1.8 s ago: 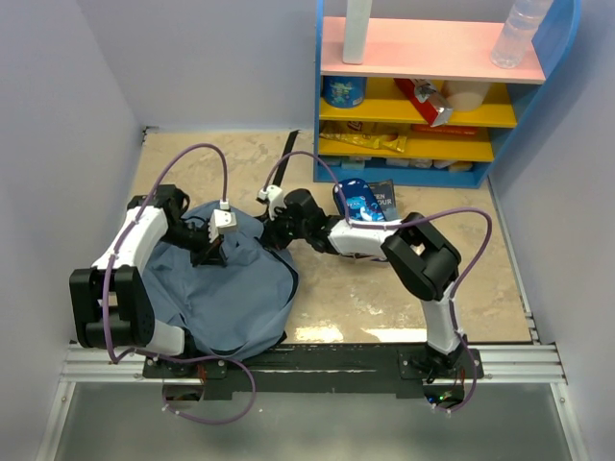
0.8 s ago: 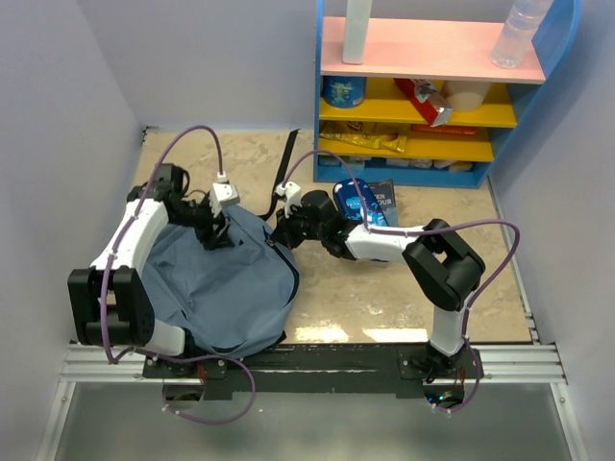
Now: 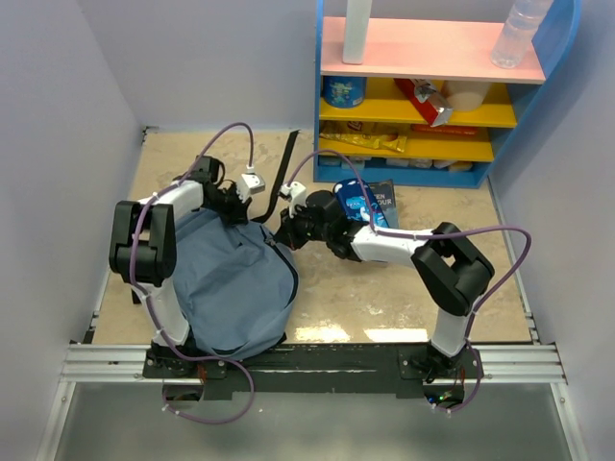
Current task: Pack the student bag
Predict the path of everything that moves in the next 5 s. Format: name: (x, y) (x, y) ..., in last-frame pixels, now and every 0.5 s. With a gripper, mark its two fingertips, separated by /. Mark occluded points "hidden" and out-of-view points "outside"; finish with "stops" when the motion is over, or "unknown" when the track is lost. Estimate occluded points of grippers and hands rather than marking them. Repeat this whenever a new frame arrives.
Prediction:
blue-grey backpack: (226, 280) (218, 280) (208, 274) (203, 271) (202, 271) (203, 273) (208, 275) stops
robot's left gripper: (246, 221)/(246, 221) (221, 217)/(221, 217) (176, 213)/(176, 213) (203, 193)/(209, 200) (221, 208)/(227, 215) (228, 215)/(230, 217) (246, 224)/(247, 226) (251, 225)/(251, 227) (246, 220)/(246, 223) (230, 213)/(231, 216) (230, 211)/(231, 215)
robot's right gripper: (275, 237)/(275, 237) (284, 235)/(284, 235) (288, 229)/(288, 229) (263, 219)/(276, 208) (243, 225)/(256, 213) (249, 238)/(259, 217) (266, 241)/(264, 216) (266, 256)/(260, 236) (260, 249)/(254, 234) (263, 242)/(258, 229) (266, 247)/(262, 237)

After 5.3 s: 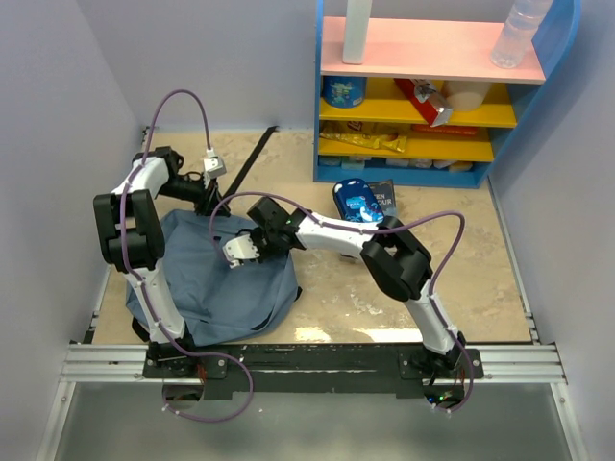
blue-grey backpack: (211, 276) (212, 276) (223, 272) (225, 272) (223, 274) (220, 275) (214, 271) (217, 269) stops
robot's left gripper: (230, 210)/(231, 213) (230, 207)/(231, 211) (252, 215)/(251, 225) (263, 208)/(260, 225) (272, 217)/(271, 221) (261, 219)/(261, 220) (239, 203)/(239, 204) (222, 200)/(226, 206) (261, 181)/(261, 207) (277, 194)/(275, 209) (275, 204)/(275, 205)
robot's right gripper: (266, 248)/(264, 245) (265, 247)/(265, 247) (267, 219)/(267, 219) (265, 224)/(265, 224) (264, 224)/(264, 224) (274, 220)/(274, 220) (280, 213)/(280, 213) (281, 210)/(281, 210) (277, 213)/(277, 213) (268, 220)/(268, 220) (278, 225)/(278, 225)

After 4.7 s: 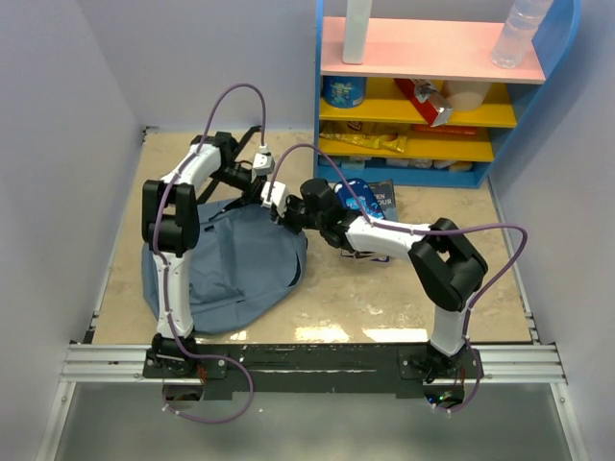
blue-grey backpack: (223, 267) (218, 269) (210, 268) (215, 258) (218, 258) (221, 260) (224, 263) (225, 264) (226, 260) (234, 246) (237, 246)
robot's left gripper: (277, 203)/(277, 204) (267, 206)/(267, 207) (241, 199)/(241, 200) (226, 175)/(226, 176) (219, 179)/(220, 179) (224, 165)/(231, 184) (286, 182)/(279, 209) (288, 189)/(280, 209) (286, 199)/(286, 199) (279, 177)/(279, 177) (276, 175)/(276, 175)
robot's right gripper: (271, 219)/(271, 219) (283, 226)/(283, 226) (286, 224)/(286, 224) (290, 221)/(290, 221) (293, 219)/(293, 219) (291, 220)/(291, 220) (287, 221)/(287, 221) (284, 219)/(284, 219) (282, 215)/(282, 215) (290, 213)/(290, 213) (277, 231)/(277, 231)

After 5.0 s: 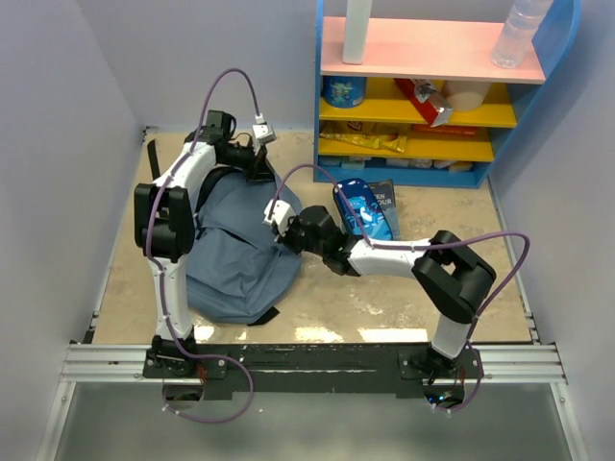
blue-grey backpack: (237, 246) (242, 253) (237, 255) (237, 256) (238, 257) (240, 255) (243, 252) (247, 256) (249, 259) (245, 257) (239, 255)
robot's left gripper: (277, 175)/(277, 176) (286, 178)/(288, 188) (215, 145)/(229, 171) (201, 221)/(211, 244) (199, 266)/(206, 287) (197, 212)/(214, 229) (213, 171)/(231, 189) (262, 210)/(272, 237) (279, 243)/(285, 272) (297, 249)/(301, 278) (297, 267)/(296, 296)
robot's right gripper: (276, 235)/(276, 235) (281, 255)/(285, 249) (264, 237)/(284, 211) (268, 235)/(288, 213) (280, 237)/(303, 218) (277, 275)/(301, 257) (253, 291)/(276, 273) (293, 282)/(319, 267) (311, 295)/(325, 288) (309, 298)/(310, 297) (296, 292)/(296, 292)

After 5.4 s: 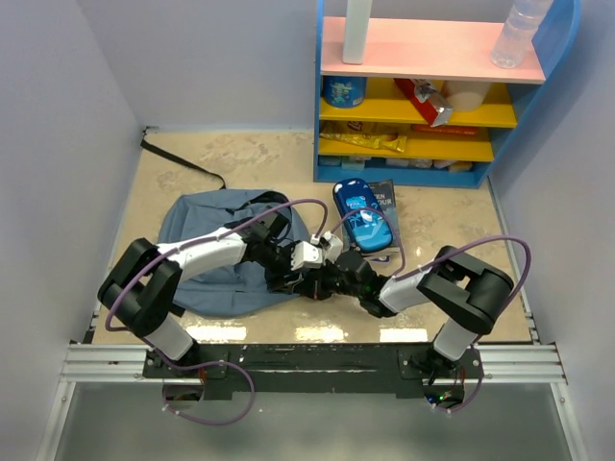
blue-grey backpack: (234, 253) (233, 253) (232, 254) (229, 254) (230, 254) (232, 247) (231, 252) (229, 257) (229, 257) (239, 246) (253, 239)
robot's left gripper: (291, 272)/(291, 291) (276, 251)/(278, 261) (276, 265)/(280, 284) (278, 275)/(282, 294) (282, 278)/(282, 278) (251, 248)/(251, 248) (236, 253)/(236, 253) (239, 263)/(239, 263) (240, 270)/(240, 270) (240, 270)/(240, 270) (246, 248)/(246, 248)
robot's right gripper: (293, 289)/(293, 289) (291, 293)/(291, 293) (287, 296)/(288, 296) (284, 298)/(285, 297) (288, 296)/(288, 296) (282, 278)/(285, 278) (273, 249)/(297, 244) (268, 223)/(292, 224) (262, 233)/(284, 237) (268, 231)/(268, 231) (286, 216)/(286, 216)

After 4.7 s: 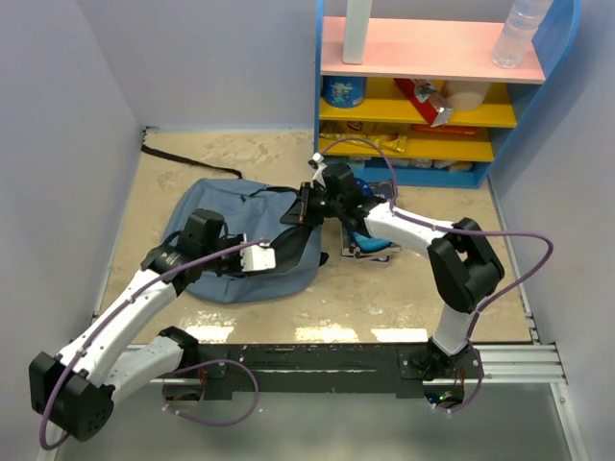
blue-grey backpack: (243, 241) (259, 240) (257, 243) (253, 246) stops
blue patterned pencil case: (362, 214) (362, 214) (362, 214) (362, 214) (362, 214) (362, 214) (362, 214) (359, 214) (362, 214) (370, 213) (378, 213)
robot's left gripper: (245, 255)/(245, 255) (238, 239)/(245, 260) (257, 237)/(270, 271) (260, 248)/(260, 248) (255, 246)/(255, 247) (255, 247)/(256, 248) (250, 242)/(250, 242) stops
robot's right gripper: (282, 220)/(283, 220) (281, 220)/(281, 220) (268, 224)/(268, 224) (267, 230)/(267, 230) (301, 196)/(326, 198) (346, 196)/(380, 195) (361, 222)/(395, 221) (341, 215)/(360, 211) (329, 224)/(343, 221) (342, 219)/(357, 217) (348, 210)/(382, 209)

